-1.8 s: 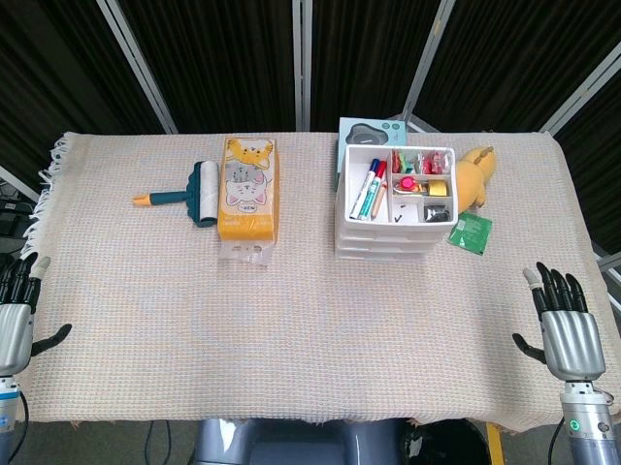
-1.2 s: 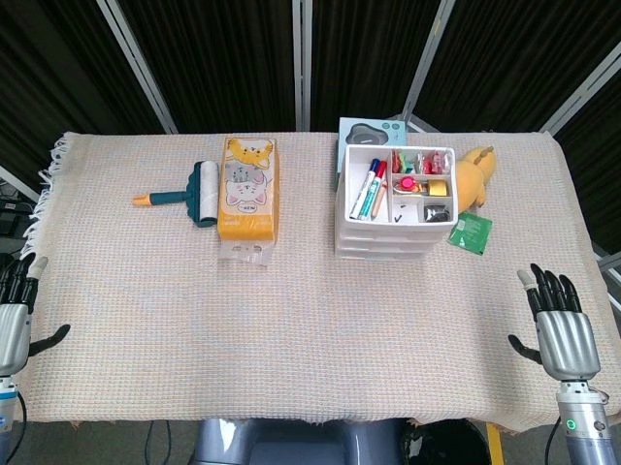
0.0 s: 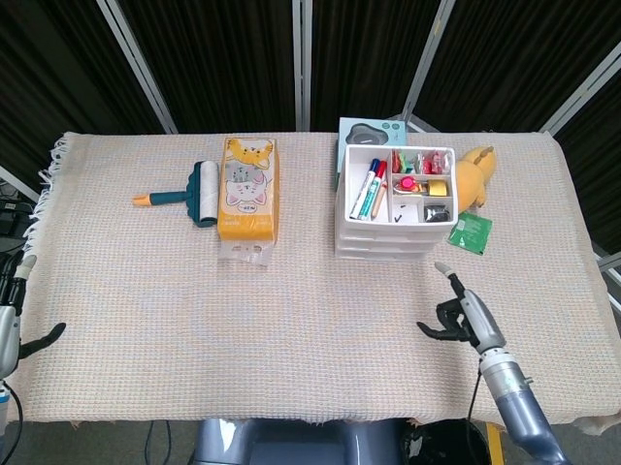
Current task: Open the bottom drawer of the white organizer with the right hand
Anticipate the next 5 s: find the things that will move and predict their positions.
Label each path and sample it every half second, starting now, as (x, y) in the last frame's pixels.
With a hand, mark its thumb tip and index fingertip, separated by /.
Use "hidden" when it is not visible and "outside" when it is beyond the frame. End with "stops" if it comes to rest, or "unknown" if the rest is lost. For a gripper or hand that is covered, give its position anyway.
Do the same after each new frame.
clear plastic drawer: (381, 235) (381, 235) (381, 235) (381, 235) (381, 235) (381, 235) (380, 241) (377, 249) stops
left robot hand: (64, 325)/(34, 257) (62, 323)/(29, 254) (62, 323)/(29, 254) (62, 321)/(29, 253) (62, 321)/(29, 252) (64, 321)/(32, 253) (63, 322)/(32, 254) (60, 324)/(27, 255) (58, 326)/(23, 257) (56, 328)/(20, 259) (55, 328)/(18, 260)
right robot hand: (418, 324)/(436, 264) (384, 300)/(392, 269) (365, 286)/(370, 265) (361, 278)/(366, 260) (366, 269)/(371, 257) (370, 264)/(370, 258) (369, 270)/(367, 264) (364, 284)/(363, 273) (354, 313)/(357, 290) (357, 324)/(360, 288) (376, 307)/(380, 272)

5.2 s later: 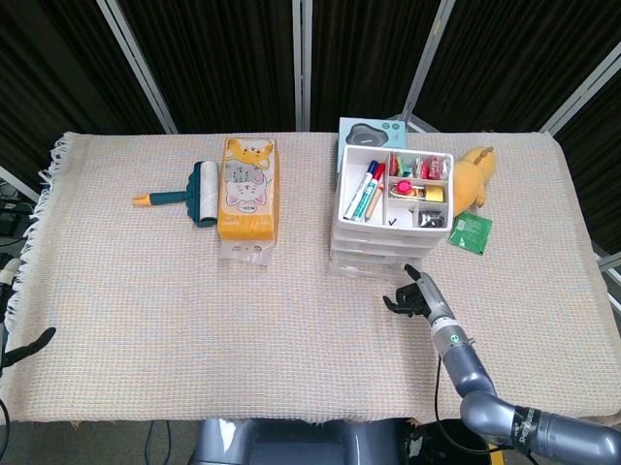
white desktop organizer: (391, 203) (391, 204) (391, 204) (390, 214) stops
clear plastic drawer: (376, 253) (376, 254) (374, 271) (370, 289) (368, 295) stops
small yellow block: hidden (360, 256) (358, 270) (353, 285) (352, 290) stops
right robot hand: (384, 297)/(390, 266) (386, 304)/(391, 278) (385, 322)/(390, 296) (383, 341)/(388, 313) (381, 348)/(386, 314) (376, 353)/(380, 304) (372, 329)/(373, 289) (367, 309)/(372, 279) (352, 312)/(355, 286) (349, 310)/(351, 282) (354, 309)/(353, 282)

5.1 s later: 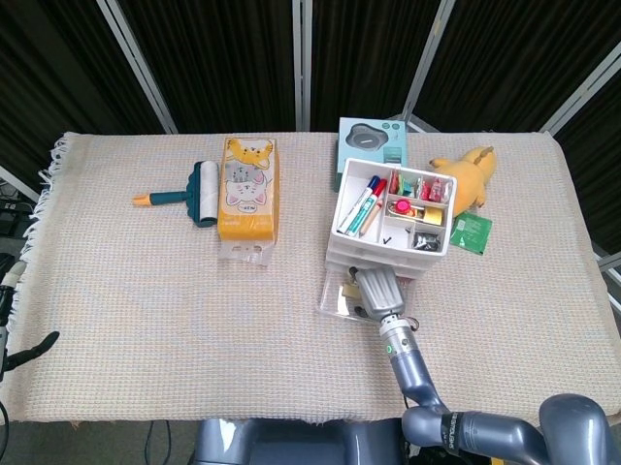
small yellow block: (351, 291) (350, 290) (351, 287) (351, 288) (349, 286) (352, 288) (354, 291) (353, 294) (352, 298) (362, 296) (390, 290)
left robot hand: (57, 333)/(23, 263) (58, 333)/(24, 262) (61, 334)/(28, 264) (63, 334)/(32, 264) (64, 335)/(34, 264) (64, 335)/(35, 264) (64, 335)/(34, 264) (64, 335)/(35, 264) (65, 335)/(36, 264) stops
right robot hand: (355, 309)/(353, 282) (354, 307)/(348, 285) (357, 307)/(350, 282) (358, 304)/(350, 282) (356, 302)/(349, 282) (358, 301)/(350, 282) (358, 301)/(350, 282) (356, 302)/(349, 285) (354, 305)/(348, 289) (364, 304)/(357, 288) (393, 299)/(386, 283)

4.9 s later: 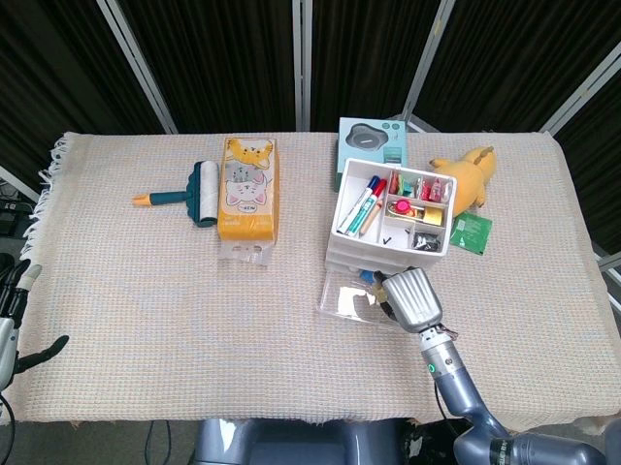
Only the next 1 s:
white desktop organizer: (390, 218) (392, 217) (400, 228)
clear plastic drawer: (368, 295) (371, 295) (390, 304)
small yellow block: (379, 293) (434, 280) (476, 286)
right robot hand: (382, 301)/(375, 285) (435, 291)/(430, 274) (487, 289)/(490, 268)

